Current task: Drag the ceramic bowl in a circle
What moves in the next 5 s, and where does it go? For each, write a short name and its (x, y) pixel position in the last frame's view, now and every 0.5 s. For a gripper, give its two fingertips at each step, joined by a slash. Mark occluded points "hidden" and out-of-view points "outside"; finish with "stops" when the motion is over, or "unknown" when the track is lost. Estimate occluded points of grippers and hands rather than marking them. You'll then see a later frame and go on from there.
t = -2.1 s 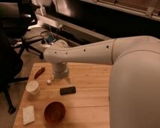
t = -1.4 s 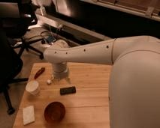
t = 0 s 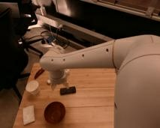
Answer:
brown ceramic bowl: (55, 113) (55, 113) (55, 113) (56, 110) (59, 103) (62, 95) (68, 93) (69, 106) (67, 116) (53, 110) (50, 95)
black rectangular eraser: (68, 91) (68, 91) (68, 91) (69, 90) (70, 89) (72, 89) (75, 87) (76, 87) stops
black office chair: (11, 61) (9, 63) stops
robot's right gripper: (54, 88)/(70, 86) (54, 98)/(71, 95) (55, 108)/(71, 104) (60, 109)/(70, 106) (62, 103)/(63, 103) (65, 95)/(66, 94) (78, 91)/(79, 90) (87, 100)/(88, 99) (77, 111)/(78, 111) (61, 107)/(62, 106) (56, 93)/(57, 92)

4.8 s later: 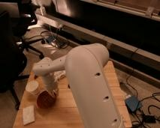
brown ceramic bowl: (46, 99) (54, 89) (67, 94) (77, 102) (65, 116) (48, 118) (49, 103) (62, 92) (69, 101) (71, 115) (54, 117)
robot's right gripper: (56, 97)/(57, 96) (62, 88)/(63, 87) (77, 86)/(78, 86) (86, 98)/(87, 97) (77, 111)/(78, 110) (56, 114)/(57, 113) (56, 98)/(56, 98) (69, 90)/(69, 89) (84, 94)/(84, 93) (80, 110)/(81, 109) (61, 114)/(62, 113)

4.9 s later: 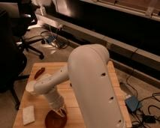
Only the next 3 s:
brown ceramic bowl: (56, 120) (48, 108) (60, 98) (72, 88) (76, 101) (66, 112) (51, 117)
black rectangular eraser: (78, 86) hidden hidden hidden (82, 86) (82, 86) hidden
robot's right gripper: (66, 115)/(67, 114) (54, 103)/(55, 103) (63, 89)/(64, 88) (79, 88)/(80, 87) (86, 97)/(87, 96) (78, 107)/(79, 107) (60, 112)/(61, 112)

